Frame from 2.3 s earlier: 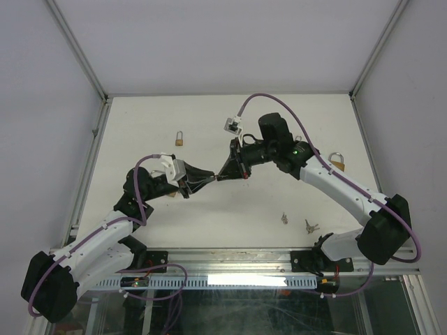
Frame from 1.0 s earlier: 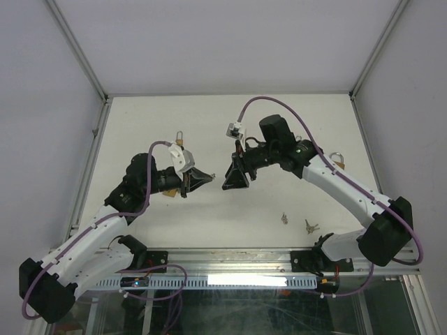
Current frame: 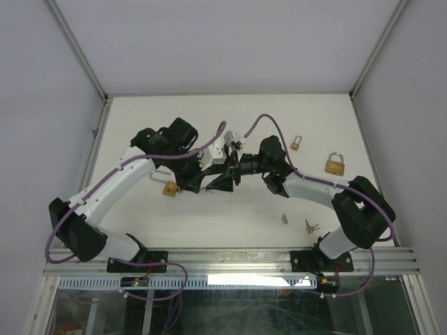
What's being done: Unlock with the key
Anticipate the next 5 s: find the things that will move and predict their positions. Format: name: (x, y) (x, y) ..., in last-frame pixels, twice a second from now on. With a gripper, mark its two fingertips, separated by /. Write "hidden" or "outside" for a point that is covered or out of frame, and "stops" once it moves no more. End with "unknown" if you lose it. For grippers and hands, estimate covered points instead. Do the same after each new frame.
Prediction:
small silver keys on a ring: (205, 189) (204, 190) (205, 190) (205, 189) (205, 188) (207, 187) (215, 182) (225, 172) (239, 159) (244, 162) (246, 165)
robot's left gripper: (199, 192)/(199, 192) (196, 194)/(196, 195) (202, 192)/(203, 193) (202, 192)/(202, 193) (202, 192)/(202, 193) (202, 187)/(204, 197) (195, 182)/(199, 197) (205, 169)/(213, 190) (169, 128)/(188, 131) (169, 138)/(188, 138) (173, 143)/(183, 143)
robot's right gripper: (205, 187)/(204, 174) (199, 188)/(198, 175) (202, 196)/(201, 185) (204, 191)/(203, 185) (204, 188)/(204, 187) (204, 187)/(204, 187) (217, 179)/(217, 179) (224, 171)/(224, 171) (243, 155)/(243, 155) (247, 161)/(247, 161) (248, 163)/(248, 163)

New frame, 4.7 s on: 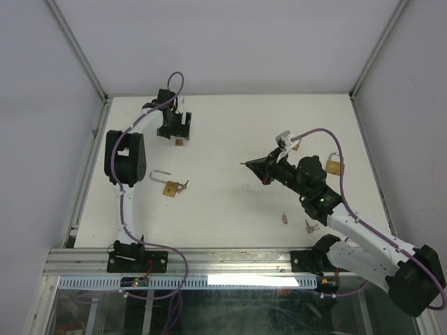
small brass long-shackle padlock: (180, 138) hidden hidden hidden (208, 185) hidden hidden hidden hidden (186, 181) (182, 183)
small silver keys on a ring: (245, 164) (247, 165) (249, 165) (251, 165) (253, 166) (255, 166) stops
robot's left gripper: (170, 138)/(188, 139) (181, 149)/(185, 149) (200, 177)/(205, 178) (201, 197)/(221, 202) (211, 168)/(203, 188) (222, 178)/(203, 192) (214, 187)/(201, 194) (210, 187)/(204, 190) (213, 181)/(210, 187) (204, 186)/(200, 190) (193, 179)/(189, 183)
robot's right gripper: (247, 162)/(247, 162) (249, 163)/(249, 163) (252, 163)/(252, 163) (254, 163)/(254, 163) (257, 164)/(257, 164) (258, 165)/(258, 165) stops

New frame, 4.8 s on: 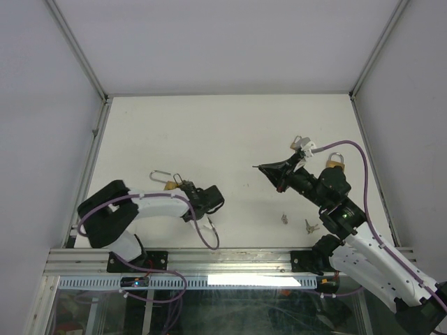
small brass long-shackle padlock: (180, 181) (186, 189) (193, 197) (200, 205) stops
robot's left gripper: (183, 184)/(178, 187) (192, 187)/(187, 192) (198, 198)/(194, 203) (208, 197)/(204, 214) (200, 178)/(208, 193) (186, 196)/(193, 201) (188, 204)/(195, 209) (189, 201)/(196, 206) (192, 193)/(197, 197) (190, 196)/(195, 200) (190, 198)/(195, 202)

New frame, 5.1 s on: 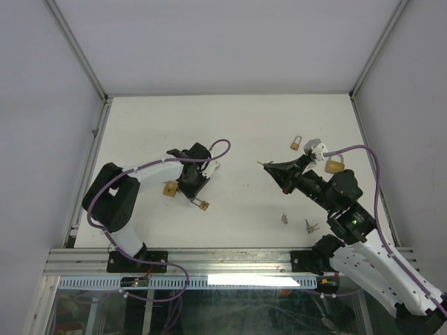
small brass long-shackle padlock: (200, 204) (199, 202) (199, 202) (199, 202) (202, 201) (202, 201) (202, 201) (202, 201) (201, 201) (208, 200) (211, 200)
small silver keys on a ring: (265, 163) (265, 164) (266, 164) (267, 164) (269, 165) (269, 165) (270, 165) (270, 166) stops
robot's left gripper: (191, 198)/(193, 200) (191, 195)/(191, 195) (196, 180)/(199, 185) (196, 185)/(188, 206) (197, 192)/(191, 201) (202, 185)/(192, 199) (197, 179)/(207, 195) (198, 200)/(219, 205) (197, 205)/(207, 206) (203, 201)/(205, 202) (203, 192)/(207, 194)
robot's right gripper: (265, 165)/(265, 165) (266, 166)/(266, 165) (266, 165)/(266, 165) (267, 165)/(267, 165) (269, 167)/(269, 166) (269, 167)/(269, 167) (269, 167)/(269, 166) (269, 168)/(269, 168) (273, 169)/(273, 169) stops

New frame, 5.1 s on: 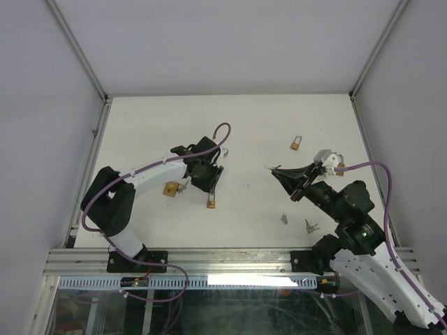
small brass long-shackle padlock: (211, 200) (211, 200) (211, 200) (209, 199) (210, 189) (215, 172) (216, 170) (216, 170) hidden hidden hidden
robot's left gripper: (206, 190)/(212, 193) (208, 194)/(212, 196) (208, 195)/(210, 196) (210, 195)/(210, 195) (208, 182)/(209, 182) (216, 171)/(216, 171) (217, 170)/(222, 179) (214, 164)/(197, 184) (225, 164)/(207, 179) (228, 161)/(211, 174) (227, 165)/(216, 173)

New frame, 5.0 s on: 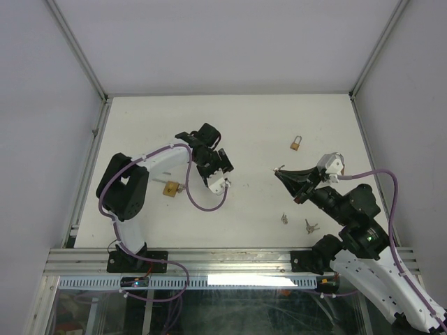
small brass long-shackle padlock: hidden hidden hidden hidden (221, 163) (211, 175) (221, 179) (226, 181) (229, 183) (232, 184) (235, 185)
small silver keys on a ring: (277, 169) (277, 170) (278, 170) (277, 171) (266, 172) (250, 170) (242, 184) (248, 182) (250, 186) (252, 191) (262, 193)
robot's left gripper: (228, 164)/(215, 174) (224, 170)/(218, 174) (219, 173)/(218, 174) (229, 167)/(228, 167) (218, 158)/(218, 159) (205, 171)/(205, 173) (217, 175)/(217, 176) (222, 177)/(221, 178) (222, 177)/(222, 178) (223, 178)/(223, 179) (231, 180)/(230, 181)
robot's right gripper: (276, 171)/(276, 171) (276, 172)/(276, 172) (277, 172)/(277, 172) (277, 171)/(277, 171) (261, 179)/(261, 178) (252, 170)/(252, 170) (244, 184)/(244, 184) (250, 181)/(250, 181) (248, 177)/(248, 177) (252, 190)/(252, 189) (264, 193)/(264, 193)

